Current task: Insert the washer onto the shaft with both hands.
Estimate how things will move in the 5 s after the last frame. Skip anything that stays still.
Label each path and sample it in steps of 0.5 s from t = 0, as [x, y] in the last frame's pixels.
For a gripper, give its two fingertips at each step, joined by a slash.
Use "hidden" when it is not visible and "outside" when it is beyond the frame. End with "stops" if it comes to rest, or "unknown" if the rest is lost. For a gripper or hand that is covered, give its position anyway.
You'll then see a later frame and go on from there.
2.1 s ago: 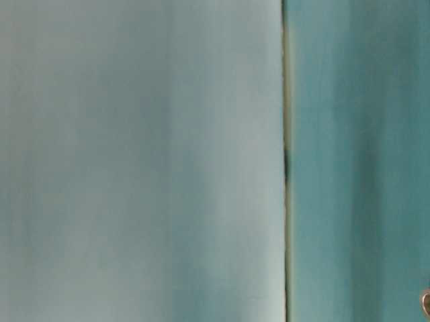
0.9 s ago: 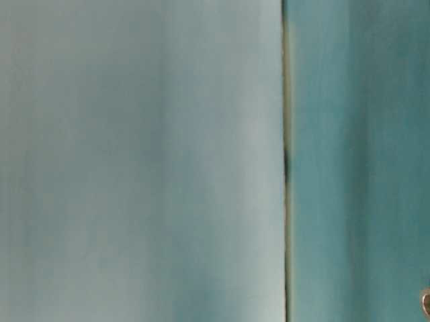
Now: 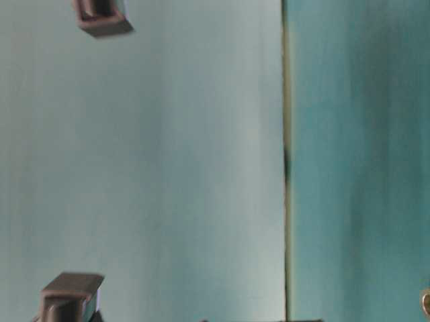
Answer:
left gripper: outside [367, 320]/[384, 321] [376, 319]/[398, 321] [380, 314]/[407, 321] [392, 303]/[425, 321] [393, 297]/[429, 320] [403, 295]/[429, 319] [417, 294]/[429, 316] stops

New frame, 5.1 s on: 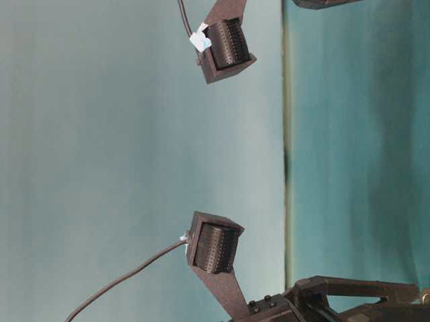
metal washer: [428, 303] [428, 303] [428, 303] [428, 304] [429, 304] [429, 305] [429, 305] [428, 306] [417, 302] [405, 278] [368, 251]
threaded metal shaft: hidden hidden hidden hidden hidden hidden hidden hidden [425, 4] [407, 14] [396, 21]
left gripper: [418, 292]/[429, 314] [418, 292]/[429, 314] [418, 293]/[429, 314] [423, 295]/[429, 312] [428, 298]/[429, 309] [429, 299]/[429, 309] [429, 299]/[429, 309] [429, 300]/[429, 309] [419, 296]/[429, 305] [408, 272]/[420, 279] [369, 247]/[380, 251]

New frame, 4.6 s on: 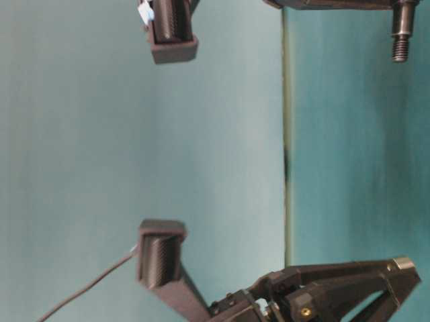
metal washer: [403, 274] [361, 247] [319, 221] [314, 215] [308, 194] [308, 176] [316, 163] [323, 149] [323, 143] [323, 136] [324, 131]
threaded metal shaft: [404, 16] [394, 22] [384, 27] [373, 47] [366, 63] [364, 73] [369, 75] [373, 77] [362, 84] [352, 92] [351, 93]
left gripper: [406, 268]/[418, 274] [362, 243]/[372, 247] [320, 219]/[328, 219] [314, 213]/[322, 213] [309, 192]/[316, 191] [309, 174]/[316, 172] [317, 160]/[324, 158] [325, 147]/[332, 144] [325, 140]/[332, 137] [325, 134]/[332, 130] [326, 128]/[333, 123]
right gripper: [408, 2]/[419, 0] [404, 7]/[414, 2] [399, 12]/[410, 4] [391, 29]/[401, 25] [385, 46]/[394, 42] [384, 56]/[392, 53] [388, 57]/[397, 56] [393, 59]/[401, 58] [382, 69]/[390, 68] [371, 79]/[379, 79] [371, 79]/[379, 78]

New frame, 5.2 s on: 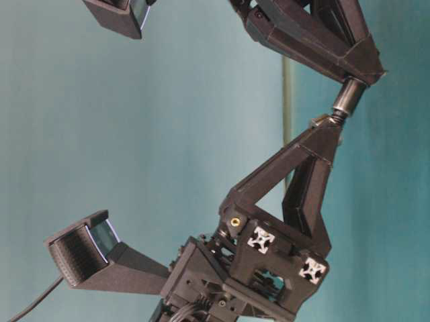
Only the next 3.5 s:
metal washer: [326, 130] [326, 126] [329, 108] [332, 105] [335, 103] [337, 101] [351, 95] [354, 94]
threaded metal shaft: [351, 93] [338, 102] [334, 105] [334, 106] [335, 106] [337, 106] [352, 99] [354, 98]
left gripper: [327, 127]/[335, 122] [327, 123]/[334, 118] [329, 106]/[337, 98] [332, 102]/[341, 95] [331, 103]/[349, 90] [330, 104]/[358, 85] [333, 115]/[361, 103] [292, 175]/[318, 176]
right gripper: [371, 79]/[380, 78] [358, 87]/[366, 89] [356, 91]/[363, 94] [357, 92]/[363, 95] [357, 91]/[364, 95] [358, 90]/[364, 94] [370, 82]/[378, 84] [374, 80]/[382, 82]

